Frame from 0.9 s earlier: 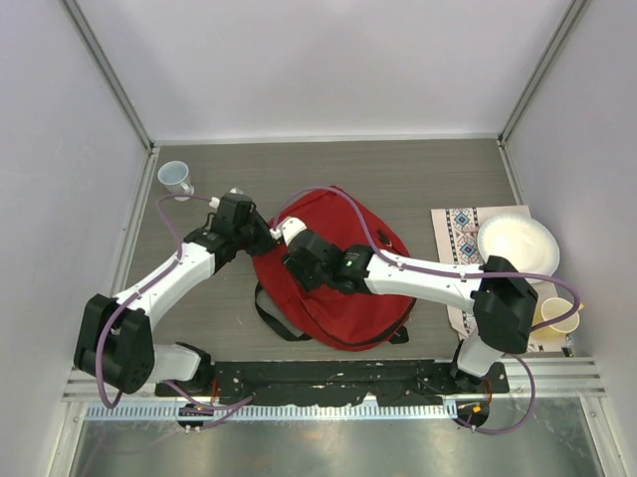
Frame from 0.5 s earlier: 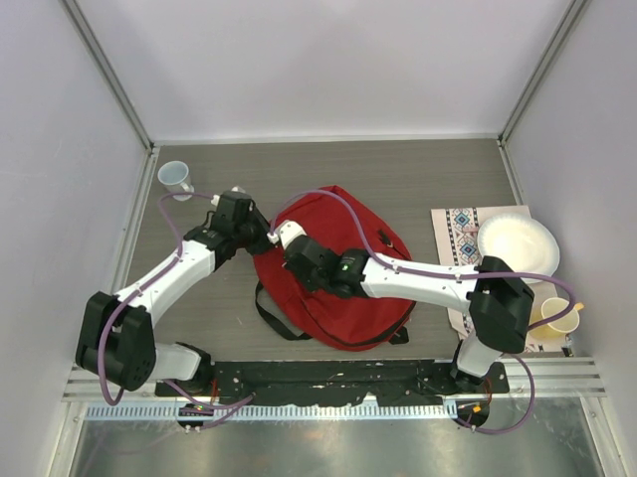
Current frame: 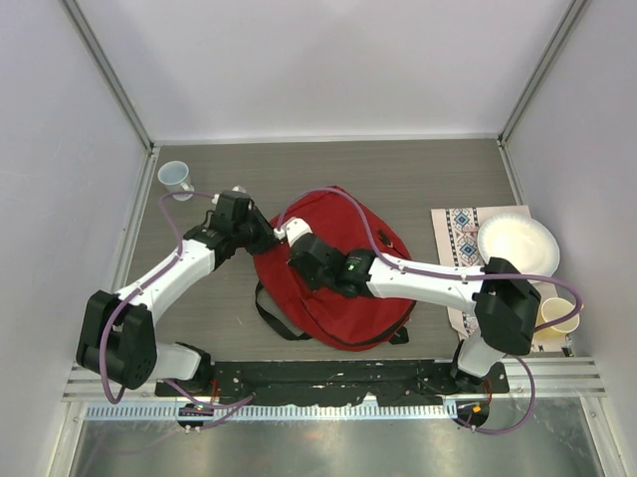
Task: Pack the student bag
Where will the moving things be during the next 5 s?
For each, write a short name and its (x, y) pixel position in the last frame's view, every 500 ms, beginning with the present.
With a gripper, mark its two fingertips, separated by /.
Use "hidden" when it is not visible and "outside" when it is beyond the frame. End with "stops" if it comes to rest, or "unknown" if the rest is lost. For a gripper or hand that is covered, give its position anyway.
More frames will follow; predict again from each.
red backpack: (334, 270) (334, 270) (334, 270) (334, 270) (334, 270) (334, 270) (334, 270) (334, 270) (332, 269) (327, 269) (320, 270)
robot's left gripper: (281, 242)/(285, 239) (281, 242)/(285, 239) (281, 243)/(286, 239) (274, 256)/(290, 240) (286, 270)/(297, 250) (292, 261)/(295, 255) (294, 258)/(294, 258) (295, 259)/(295, 259) (288, 264)/(288, 263) (282, 266)/(282, 265) (272, 257)/(272, 257)
robot's right gripper: (307, 272)/(308, 271) (310, 268)/(311, 268) (305, 271)/(306, 270) (304, 264)/(305, 263) (304, 265)/(306, 264) (305, 266)/(307, 266) (302, 265)/(307, 264) (305, 263)/(306, 263) (315, 256)/(315, 256) stops

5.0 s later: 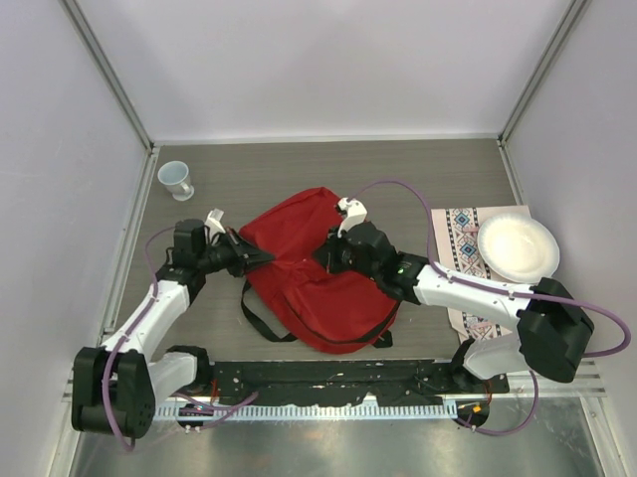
red backpack: (320, 270) (320, 271) (321, 271) (322, 270) (324, 270) (320, 272) (306, 282) (307, 273) (314, 259) (315, 252) (313, 252)
robot's left gripper: (272, 256)/(272, 256) (272, 266)/(283, 250) (278, 286)/(293, 268) (281, 288)/(299, 270) (295, 277)/(301, 271) (288, 276)/(288, 275) (264, 289)/(265, 288) (266, 284)/(267, 284) (275, 226)/(275, 225) (262, 235)/(278, 224) (214, 244)/(245, 225)
robot's right gripper: (317, 252)/(317, 252) (318, 253)/(318, 253) (318, 253)/(318, 253) (318, 254)/(318, 254) (317, 255)/(317, 255) (320, 247)/(320, 247) (338, 244)/(338, 244) (357, 239)/(357, 239) (370, 228)/(370, 228) (363, 218)/(378, 219) (389, 209)/(416, 215)

